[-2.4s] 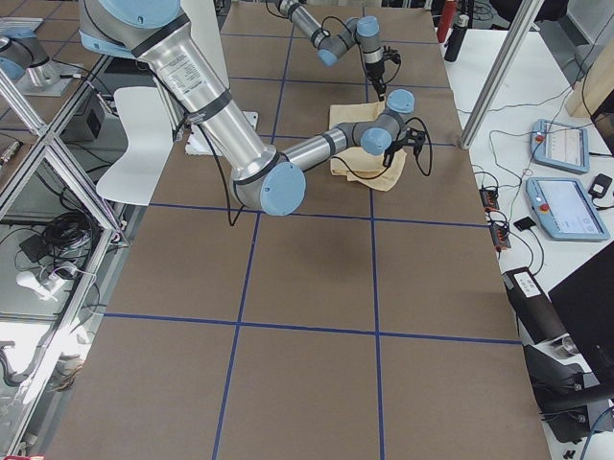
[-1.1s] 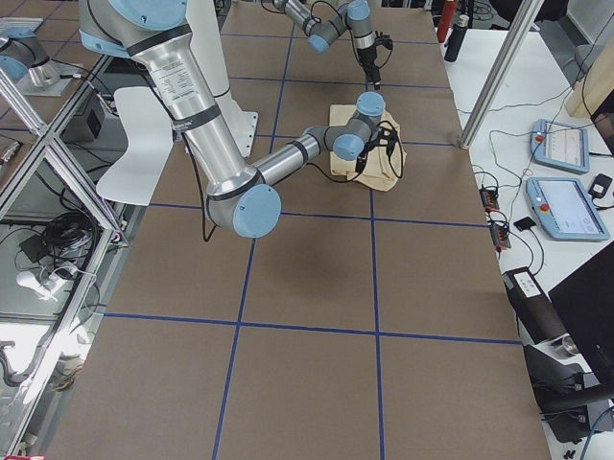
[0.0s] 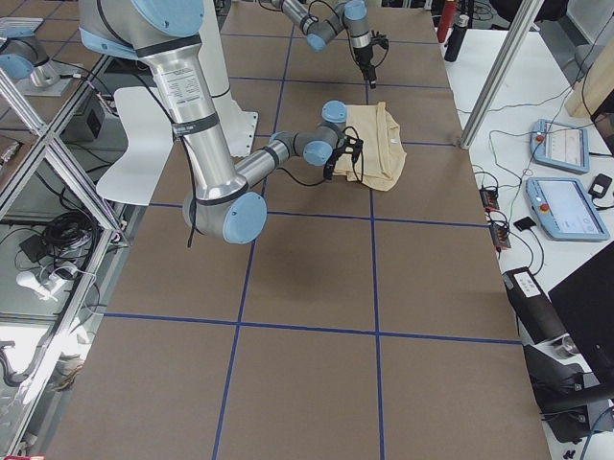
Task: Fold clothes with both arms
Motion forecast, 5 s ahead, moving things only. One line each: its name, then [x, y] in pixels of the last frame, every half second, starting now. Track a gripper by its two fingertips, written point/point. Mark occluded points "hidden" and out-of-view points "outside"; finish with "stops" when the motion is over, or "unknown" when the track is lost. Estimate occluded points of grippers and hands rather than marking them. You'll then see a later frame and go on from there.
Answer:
pale yellow shirt: [366, 145] [366, 145] [366, 145] [366, 145] [366, 145] [366, 145] [366, 145] [366, 145] [356, 154] [344, 165] [325, 172]
robot's right gripper: [335, 160]/[329, 178] [334, 161]/[328, 177] [329, 165]/[328, 168] [329, 166]/[329, 166] [335, 163]/[332, 170] [338, 165]/[335, 172] [338, 166]/[336, 173] [336, 170]/[336, 171] [331, 171]/[331, 172] [312, 183]/[312, 183] [279, 186]/[279, 187]

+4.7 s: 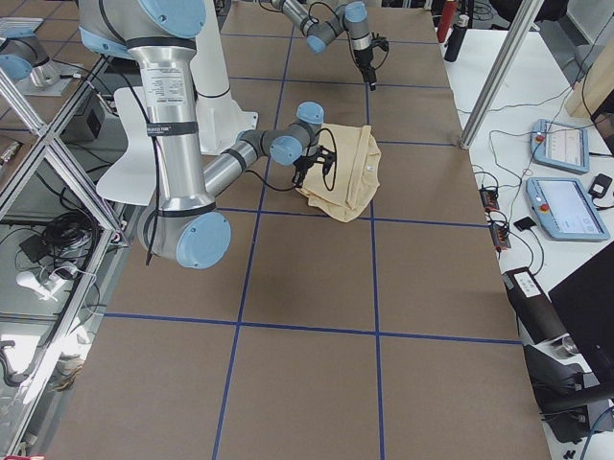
pale yellow shirt: [340, 169] [315, 173] [303, 176] [300, 177] stops
robot's left gripper: [366, 83]/[372, 90] [366, 82]/[372, 90] [366, 82]/[372, 90] [361, 82]/[367, 89] [325, 98]/[332, 103] [296, 115]/[306, 121] [299, 121]/[309, 128] [301, 124]/[311, 130] [304, 126]/[313, 133] stops
robot's right gripper: [299, 186]/[298, 187] [266, 184]/[266, 184] [245, 179]/[244, 179] [255, 173]/[248, 180] [294, 158]/[282, 174] [317, 150]/[310, 168] [321, 149]/[315, 168] stops

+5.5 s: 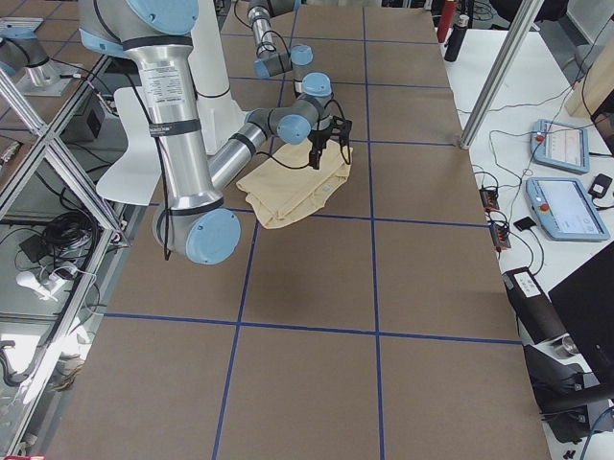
pale yellow shirt: [296, 178] [304, 172] [312, 166] [319, 160] [334, 153] [348, 147] [350, 147] stops
robot's left gripper: [307, 133]/[311, 136] [310, 134]/[311, 134] [331, 124]/[331, 125] [351, 119]/[351, 119] [376, 116]/[377, 116] [392, 118]/[393, 118] [402, 121]/[402, 121] [402, 115]/[411, 118] [392, 100]/[402, 105] [374, 84]/[381, 89] [370, 83]/[377, 88]
robot's right gripper: [323, 149]/[316, 168] [324, 149]/[317, 169] [327, 149]/[322, 169] [332, 151]/[328, 171] [334, 155]/[329, 175] [334, 156]/[330, 176] [334, 157]/[330, 177] [335, 156]/[330, 176] [337, 143]/[335, 162] [333, 138]/[334, 154] [316, 141]/[322, 155]

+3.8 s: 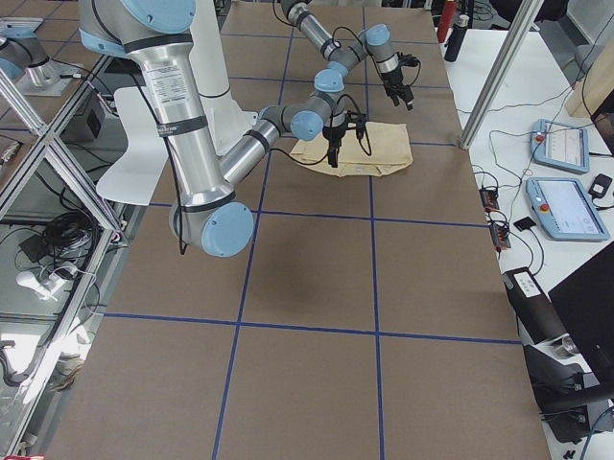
robot's left gripper: [397, 106]/[409, 110] [379, 87]/[387, 92] [371, 83]/[378, 88] stops
robot's right gripper: [338, 147]/[335, 166] [335, 139]/[335, 156] [321, 140]/[326, 155] [312, 144]/[319, 158] [311, 149]/[317, 161] [309, 150]/[315, 163] [309, 153]/[315, 166] [312, 159]/[318, 172] [311, 158]/[317, 172] [318, 144]/[324, 156] [320, 149]/[324, 158]

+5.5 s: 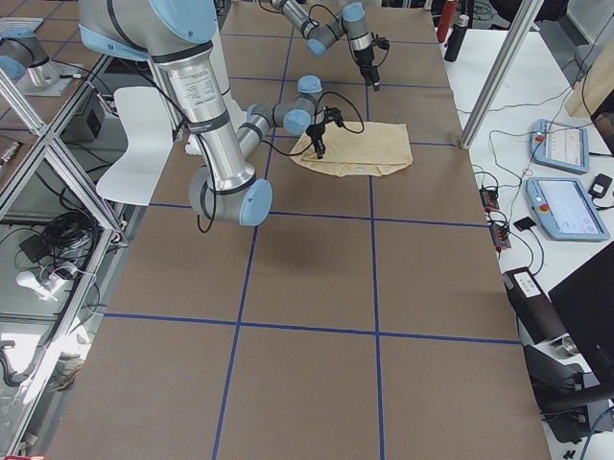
robot's right gripper: [318, 152]/[320, 158] [318, 155]/[319, 158] [317, 158]/[317, 158] [313, 162]/[313, 163] [314, 160]/[318, 169] [331, 155]/[337, 168] [341, 161]/[347, 175] [341, 165]/[347, 179] [343, 171]/[349, 185] [347, 177]/[354, 191] [356, 161]/[363, 176]

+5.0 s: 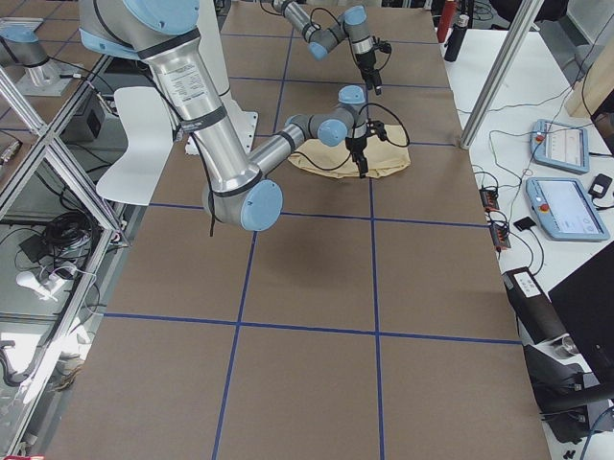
robot's left gripper: [370, 90]/[378, 95] [373, 89]/[380, 93] [375, 88]/[383, 92] [376, 88]/[383, 92] [376, 88]/[384, 92] [376, 88]/[384, 92] [369, 87]/[376, 90] [336, 98]/[343, 100] [305, 114]/[313, 115] [299, 119]/[307, 122] [300, 121]/[307, 124]
robot's right gripper: [355, 162]/[362, 177] [365, 156]/[373, 170] [379, 158]/[386, 172] [384, 161]/[391, 174] [388, 168]/[396, 181] [397, 173]/[406, 186] [388, 158]/[397, 173] [364, 149]/[368, 166] [342, 149]/[343, 168] stops

